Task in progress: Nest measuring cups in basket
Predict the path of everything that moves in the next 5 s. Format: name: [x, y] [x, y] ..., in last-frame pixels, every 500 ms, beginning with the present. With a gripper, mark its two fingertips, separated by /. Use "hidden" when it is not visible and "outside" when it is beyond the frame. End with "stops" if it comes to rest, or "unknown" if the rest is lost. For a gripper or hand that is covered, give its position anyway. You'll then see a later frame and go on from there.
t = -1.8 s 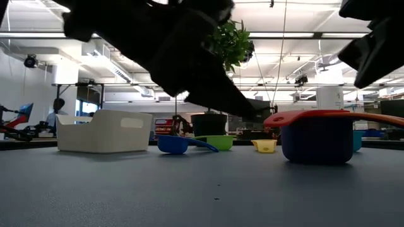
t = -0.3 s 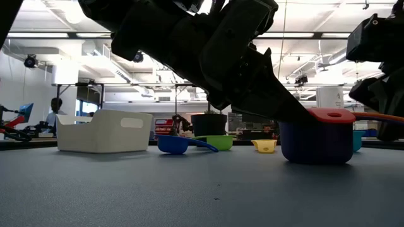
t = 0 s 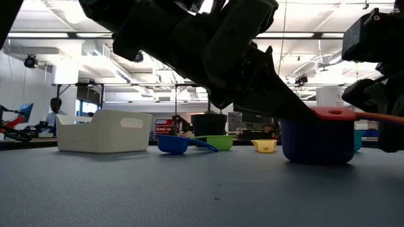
red measuring cup: [319, 124] [320, 125] [320, 125] [324, 113] [323, 125] stops
robot's left gripper: [310, 117]/[310, 117] [301, 127]/[301, 127] [310, 114]/[310, 114] [331, 105]/[331, 105] [322, 120]/[322, 120] [329, 115]/[329, 115] [340, 109]/[340, 109] [348, 106]/[348, 106] [339, 100]/[339, 100] [268, 23]/[268, 23] outside
robot's right gripper: [384, 150]/[384, 150] [379, 149]/[379, 149] [381, 146]/[381, 146] [376, 137]/[375, 137] [385, 140]/[385, 140] [384, 138]/[383, 138] [376, 129]/[376, 129] [374, 125]/[374, 125] [393, 130]/[393, 130] [351, 65]/[351, 65] [322, 62]/[322, 62]

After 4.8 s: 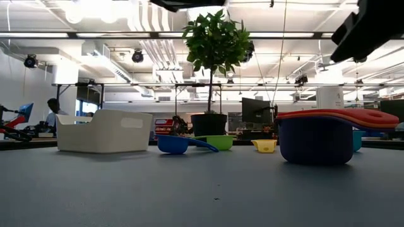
teal measuring cup: [350, 140] [350, 140] [350, 140] [350, 140] [350, 140] [350, 140] [350, 140] [344, 138] [337, 136] hidden hidden
robot's left gripper: outside [177, 12]/[177, 12] [171, 12]/[171, 12] [171, 12]/[171, 12] [171, 11]/[171, 11] stops
robot's right gripper: [332, 58]/[332, 58] [307, 71]/[307, 71] [289, 82]/[289, 82] [269, 80]/[269, 80] [333, 95]/[333, 95] [348, 114]/[341, 111] [341, 115]/[334, 113] [355, 140]/[349, 135] [329, 132]/[329, 132] [296, 118]/[298, 117] [317, 115]/[312, 112]

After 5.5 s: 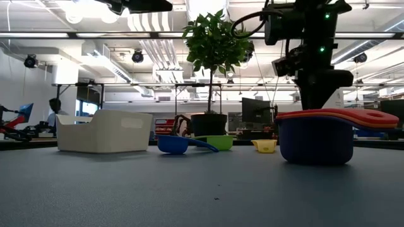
teal measuring cup: hidden hidden hidden hidden [290, 129] [302, 108] [315, 90] [318, 102] [321, 109] [322, 116] [322, 119]
robot's left gripper: [172, 7]/[172, 7] [172, 7]/[172, 7] [172, 6]/[172, 6] [172, 6]/[172, 6] [172, 6]/[172, 6] [172, 5]/[172, 5] [172, 4]/[172, 4] outside outside outside outside
robot's right gripper: [312, 113]/[306, 108] [338, 125]/[317, 119] [329, 137]/[309, 130] [330, 140]/[317, 137] [322, 128]/[315, 126] [313, 87]/[314, 90] [338, 60]/[342, 64] [328, 59]/[329, 61] [279, 67]/[279, 67] [277, 92]/[277, 92] [317, 62]/[317, 62]

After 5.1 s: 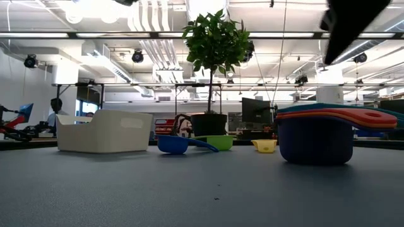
robot's left gripper: outside outside [217, 6]/[217, 6] [215, 7]/[215, 7] [214, 5]/[214, 5] [214, 7]/[214, 7] [224, 38]/[224, 38] [302, 79]/[302, 79] [325, 98]/[325, 98] [331, 110]/[331, 110] [334, 111]/[334, 111]
robot's right gripper: [330, 63]/[330, 63] [367, 103]/[367, 103] [378, 120]/[378, 120] [393, 79]/[393, 79] [387, 122]/[387, 123] [398, 103]/[397, 103] [366, 90]/[366, 90] [373, 93]/[373, 93] [395, 107]/[395, 107] [389, 137]/[389, 137] [370, 127]/[370, 127]

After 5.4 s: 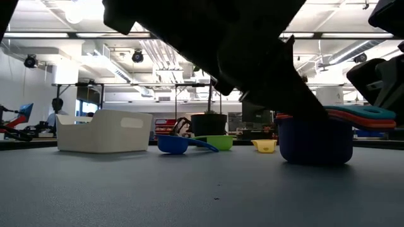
dark purple measuring cup: [318, 140] [311, 140] stops
orange measuring cup: [324, 131] [318, 131] stops
red measuring cup: [326, 125] [320, 126] stops
robot's left gripper: [324, 115]/[324, 115] [343, 122]/[343, 122] [327, 113]/[327, 113] [253, 71]/[253, 71] [217, 50]/[217, 50] [212, 96]/[212, 96] [198, 116]/[197, 117] [201, 121]/[198, 127] [203, 127]/[201, 134] [202, 138]/[200, 145] [205, 141]/[203, 147]
robot's right gripper: [370, 126]/[370, 126] [370, 124]/[370, 124] [379, 111]/[379, 111] [374, 67]/[374, 67] [346, 49]/[346, 49] [334, 24]/[334, 24] stops

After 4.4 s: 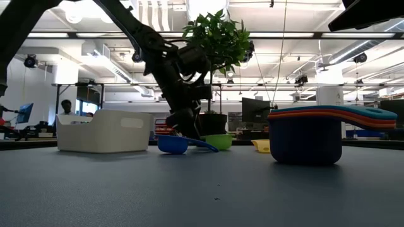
green measuring cup: [217, 141] [216, 139] [216, 137] [218, 133] [220, 118] [258, 49] [285, 46] [292, 79] [290, 83] [296, 86] [296, 86]
robot's left gripper: [202, 137]/[200, 144] [205, 140]/[203, 147] [204, 142]/[203, 146] [207, 131]/[207, 132] [213, 105]/[213, 105] [243, 38]/[243, 38] [266, 28]/[266, 28] [282, 55]/[282, 55] [280, 62]/[281, 64] [281, 55]/[287, 64] outside/[265, 0]
robot's right gripper: [332, 26]/[332, 26] [332, 26]/[332, 26] [332, 26]/[332, 26] [332, 26]/[332, 26] [332, 21]/[332, 21] [333, 26]/[333, 26] [334, 25]/[333, 25] [333, 25]/[333, 25] [333, 25]/[333, 25] [333, 25]/[333, 25] [326, 11]/[326, 11]

